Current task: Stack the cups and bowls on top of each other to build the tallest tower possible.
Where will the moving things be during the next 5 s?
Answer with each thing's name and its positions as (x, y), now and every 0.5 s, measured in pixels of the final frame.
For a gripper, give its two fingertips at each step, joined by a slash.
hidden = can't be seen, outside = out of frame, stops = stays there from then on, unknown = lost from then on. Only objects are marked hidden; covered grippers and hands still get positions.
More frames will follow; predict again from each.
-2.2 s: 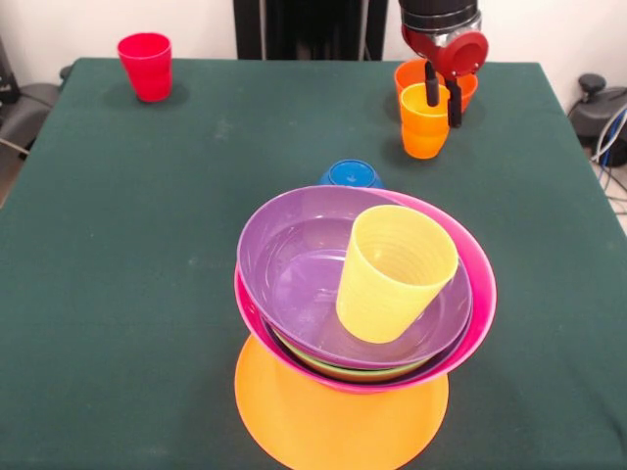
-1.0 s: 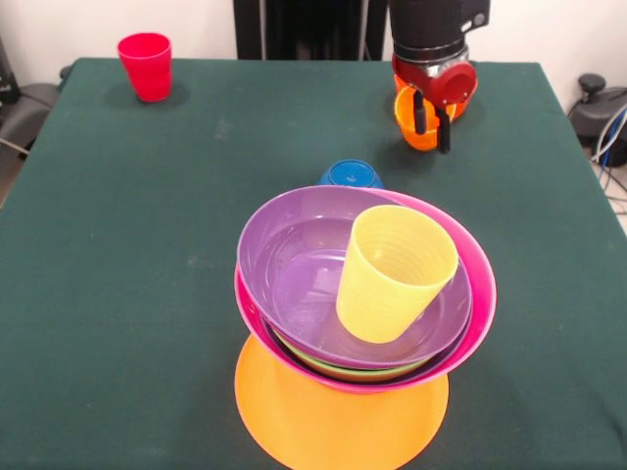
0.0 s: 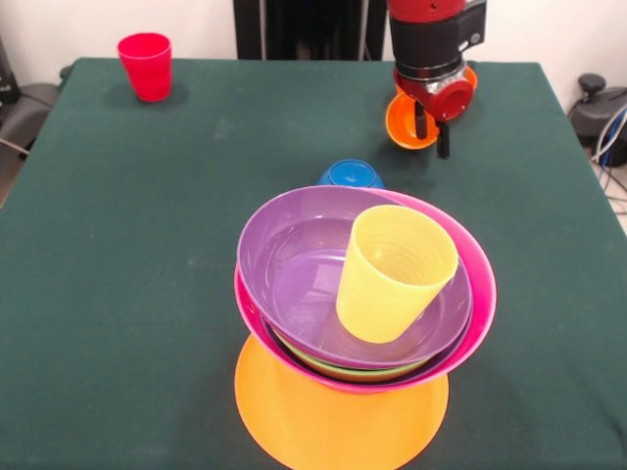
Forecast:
orange cup: (413, 119) (416, 112) (409, 99) (406, 99) (409, 103) (403, 108) (390, 104) (400, 74) (423, 42) (422, 41) (418, 50)
gripper: (440, 155)/(424, 140) (441, 145)/(425, 129) (438, 101)/(421, 83) (429, 93)/(412, 75) (430, 104)/(413, 87) (409, 135)/(392, 119) (401, 125)/(401, 125) (416, 95)/(416, 95) (450, 60)/(450, 60) (456, 70)/(456, 70) (442, 80)/(442, 80)

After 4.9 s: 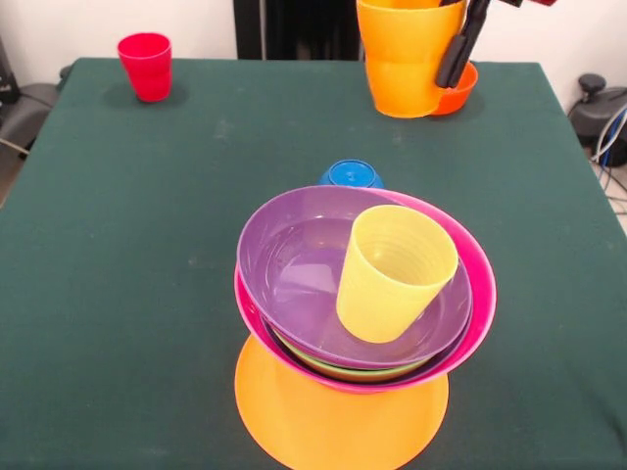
orange cup: (409, 49) (450, 54) (532, 117) (499, 176) (459, 199) (445, 209) (425, 216) (431, 252) (430, 251) (431, 239) (436, 241)
yellow cup: (395, 273) (395, 273) (395, 273) (396, 273) (403, 275) (411, 282) (413, 275) (417, 272) (417, 272) (419, 257) (424, 260)
gripper: (440, 81)/(440, 81) (483, 87)/(483, 87) (575, 154)/(575, 154) (531, 226)/(531, 226) (489, 246)/(489, 246) (479, 256)/(479, 256) (450, 250)/(450, 250) (473, 262)/(422, 229) (481, 251)/(427, 218) (491, 210)/(433, 177) (494, 191)/(434, 158)

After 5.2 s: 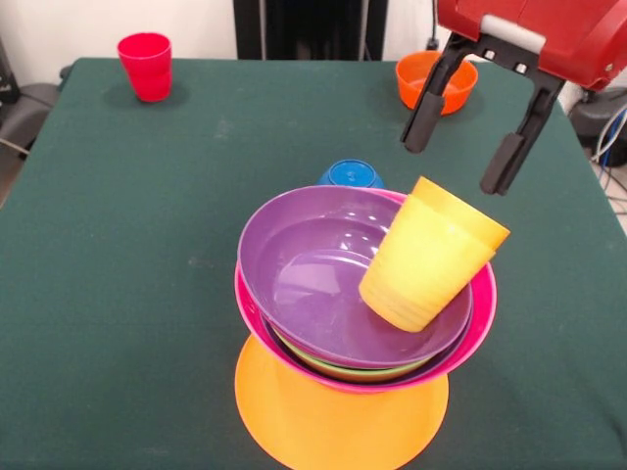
orange cup: (438, 244) (438, 244) (440, 246) (438, 244) (438, 244) (438, 244) (438, 244) (439, 245) (440, 245) (431, 242) (399, 233)
yellow cup: (426, 262) (426, 263) (428, 265) (426, 262) (426, 262) (426, 262) (426, 262) (427, 264) (428, 265) (422, 260) (400, 249)
gripper: (484, 186)/(426, 154) (485, 200)/(431, 169) (519, 205)/(463, 176) (536, 205)/(479, 176) (552, 221)/(492, 193) (560, 230)/(498, 203) (544, 241)/(485, 214) (515, 251)/(461, 223) (514, 255)/(461, 227) (515, 239)/(463, 213) (498, 216)/(452, 191)

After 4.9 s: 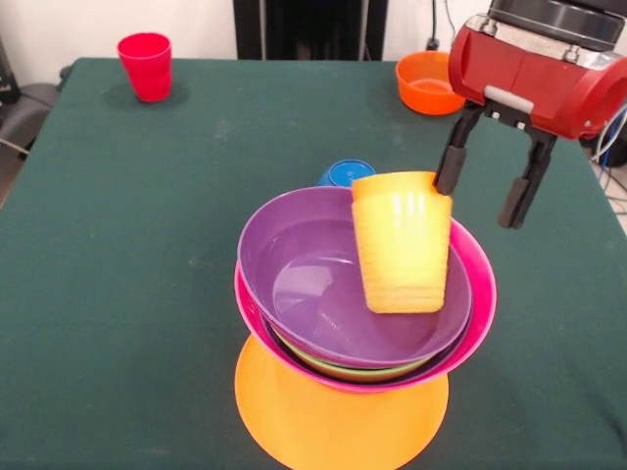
orange cup: (403, 233) (390, 232) (388, 231) (388, 231) (388, 231) (388, 231) (392, 232) (397, 234) (391, 233) (383, 225) (379, 196)
yellow cup: (403, 250) (395, 249) (393, 249) (393, 249) (393, 249) (393, 249) (395, 249) (399, 252) (393, 251) (385, 244) (381, 214)
gripper: (504, 222)/(455, 196) (483, 206)/(442, 181) (475, 199)/(435, 174) (486, 180)/(442, 156) (467, 177)/(425, 153) (435, 183)/(396, 159) (452, 205)/(413, 182) (447, 240)/(407, 217) (414, 245)/(409, 242) (414, 243)/(414, 243) (411, 213)/(411, 213)

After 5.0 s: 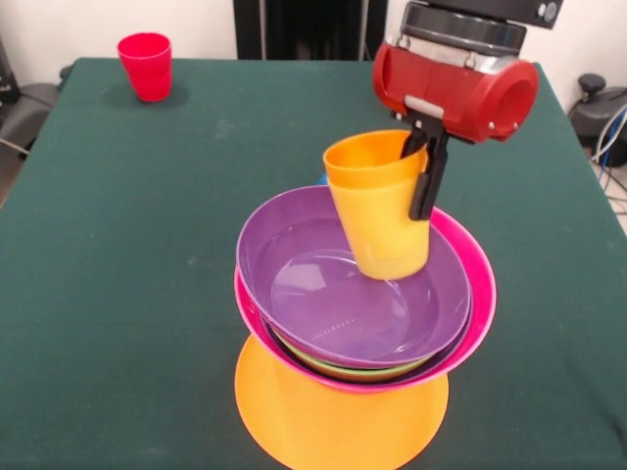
orange cup: (379, 196) (334, 133) (291, 100) (273, 94) (250, 109) (227, 126) (228, 139) (238, 148) stops
yellow cup: (381, 214) (337, 151) (294, 117) (276, 108) (253, 122) (230, 139) (230, 151) (239, 161) stops
light purple bowl: (354, 277) (365, 265) (380, 269) stops
gripper: (411, 214)/(411, 214) (364, 151)/(363, 151) (306, 114)/(305, 114) (288, 109)/(288, 109) (265, 127)/(265, 127) (234, 147)/(234, 147) (248, 165)/(239, 155) (257, 162)/(239, 143) (280, 98)/(258, 80) (309, 79)/(288, 63) (375, 69)/(356, 54)

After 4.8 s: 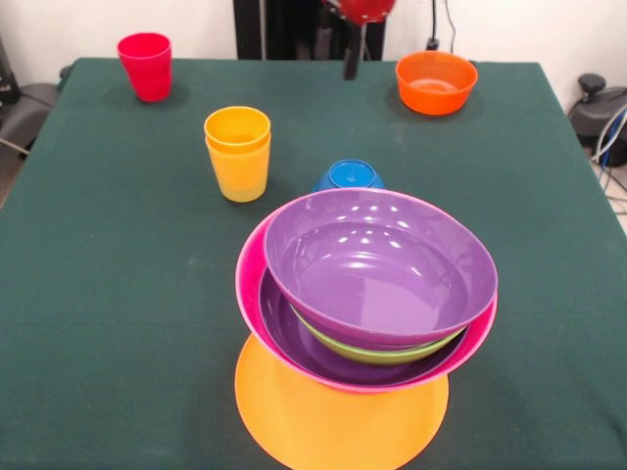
small orange bowl: (436, 83) (436, 83) (436, 83) (436, 83) (438, 81) (439, 80) (440, 79) (440, 77) (438, 70) (428, 59) (411, 44)
gripper: (344, 76)/(324, 60) (419, 62)/(400, 47) (433, 89)/(414, 75) (422, 127)/(406, 114) (449, 106)/(432, 93) (476, 72)/(458, 59) (455, 85)/(440, 72) (444, 92)/(430, 79) (439, 93)/(426, 79) (432, 84)/(432, 83) (421, 65)/(421, 65)

